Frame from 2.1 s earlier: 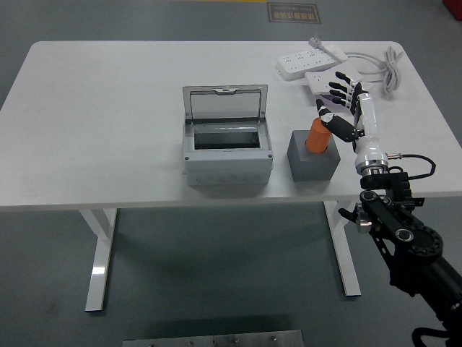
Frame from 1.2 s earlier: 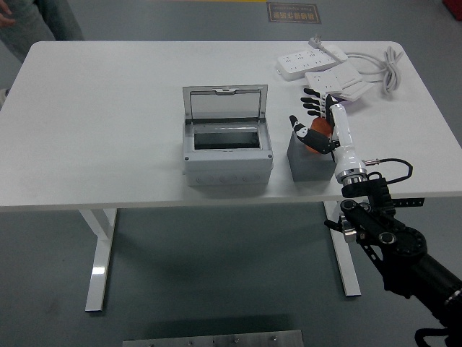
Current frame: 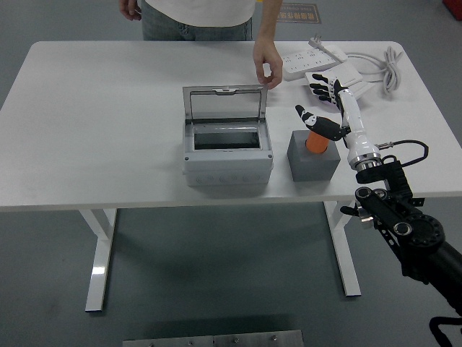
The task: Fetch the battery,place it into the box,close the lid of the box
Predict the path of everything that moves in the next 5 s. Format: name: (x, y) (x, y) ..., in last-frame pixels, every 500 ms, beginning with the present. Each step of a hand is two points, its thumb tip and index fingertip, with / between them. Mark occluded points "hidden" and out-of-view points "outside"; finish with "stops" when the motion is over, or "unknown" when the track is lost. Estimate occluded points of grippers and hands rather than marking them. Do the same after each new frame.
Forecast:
white and black robot hand: (297, 106)/(313, 75) (304, 106)/(320, 76) (312, 106)/(331, 78) (310, 107)/(330, 80) (304, 111)/(323, 87) (301, 117)/(319, 93) (300, 121)/(318, 98) (306, 126)/(323, 104) (303, 129)/(320, 106) (303, 128)/(315, 109) (309, 125)/(310, 116)
human hand on the left: (139, 10)/(139, 18) (155, 3)/(154, 10) (155, 5)/(155, 13) (155, 6)/(155, 14) (155, 6)/(155, 14) (154, 7)/(155, 15) (152, 10)/(153, 18) (142, 26)/(144, 31) (131, 54)/(118, 58) (140, 68)/(123, 74) (140, 68)/(123, 74)
human hand on the right: (261, 81)/(264, 85) (279, 111)/(292, 112) (277, 109)/(289, 111) (268, 105)/(279, 106) (240, 98)/(251, 100) (213, 103)/(222, 108) (217, 111)/(224, 114) (216, 106)/(214, 114) (215, 95)/(214, 114) (213, 86)/(214, 114) (211, 85)/(214, 115)

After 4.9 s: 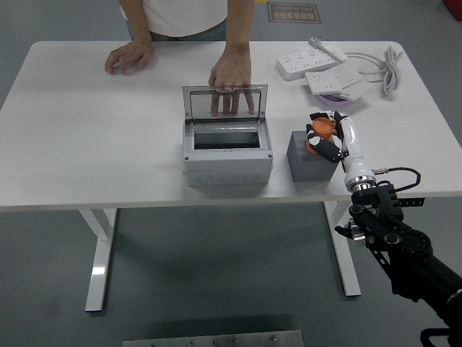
orange cylindrical battery: (320, 136) (321, 138) (321, 137) (322, 139) (323, 141) (324, 136) (328, 117) (321, 94) (295, 98) (271, 116) (254, 128)
white and black robot hand: (308, 125)/(310, 116) (311, 123)/(309, 118) (311, 121)/(309, 116) (311, 123)/(308, 117) (311, 123)/(308, 118) (313, 117)/(310, 112) (315, 97)/(312, 92) (301, 78)/(297, 71) (272, 87)/(268, 80) (247, 110)/(245, 98) (232, 126)/(229, 113)

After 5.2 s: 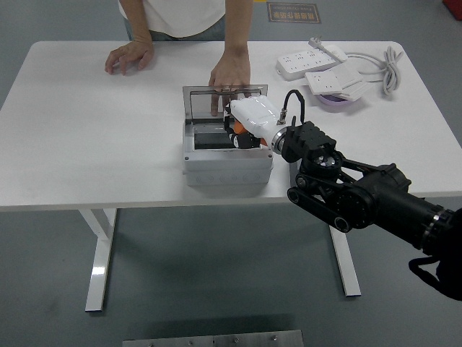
orange cylindrical battery: (250, 131) (237, 123) (231, 122) (235, 122) (236, 124) (236, 128) (236, 136) (234, 141) stops
white and black robot hand: (228, 130)/(225, 118) (215, 121)/(212, 111) (209, 119)/(206, 108) (213, 119)/(210, 109) (212, 120)/(209, 111) (212, 125)/(209, 115) (208, 128)/(206, 115) (202, 137)/(204, 115) (196, 115)/(196, 93) (214, 75)/(220, 54) (207, 70)/(221, 56)

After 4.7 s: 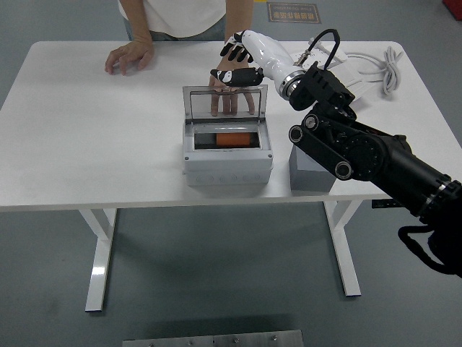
transparent box lid: (225, 103) (225, 103) (225, 103) (225, 105) (225, 112) (227, 124) (230, 140) stops
white and black robot hand: (212, 72)/(222, 54) (204, 69)/(221, 58) (198, 80)/(217, 70) (192, 92)/(211, 81) (189, 99)/(208, 88) (187, 107)/(206, 96) (195, 108)/(214, 98) (225, 90)/(242, 83) (263, 57)/(274, 67) (357, 15)/(345, 32) (441, 0)/(409, 6)
human hand on the left: (140, 68)/(123, 74) (140, 68)/(123, 74) (140, 68)/(123, 74) (140, 68)/(123, 74) (140, 68)/(123, 74) (140, 68)/(123, 74) (134, 63)/(119, 69) (111, 45)/(104, 51) (98, 35)/(96, 41) outside outside
human hand on the right: (210, 86)/(214, 115) (211, 87)/(214, 115) (211, 87)/(214, 115) (211, 88)/(214, 115) (209, 93)/(214, 115) (208, 95)/(214, 115) (201, 92)/(208, 110) (176, 84)/(185, 93) (163, 79)/(173, 84) outside outside

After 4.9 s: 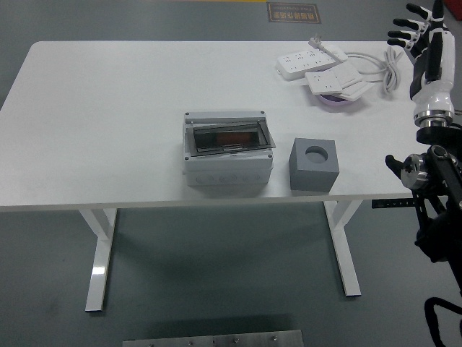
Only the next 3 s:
white and black robot hand: (438, 0)/(407, 6) (450, 0)/(416, 6) (438, 0)/(410, 2) (384, 15)/(380, 9) (360, 27)/(370, 11) (348, 30)/(359, 11) (341, 30)/(352, 11)

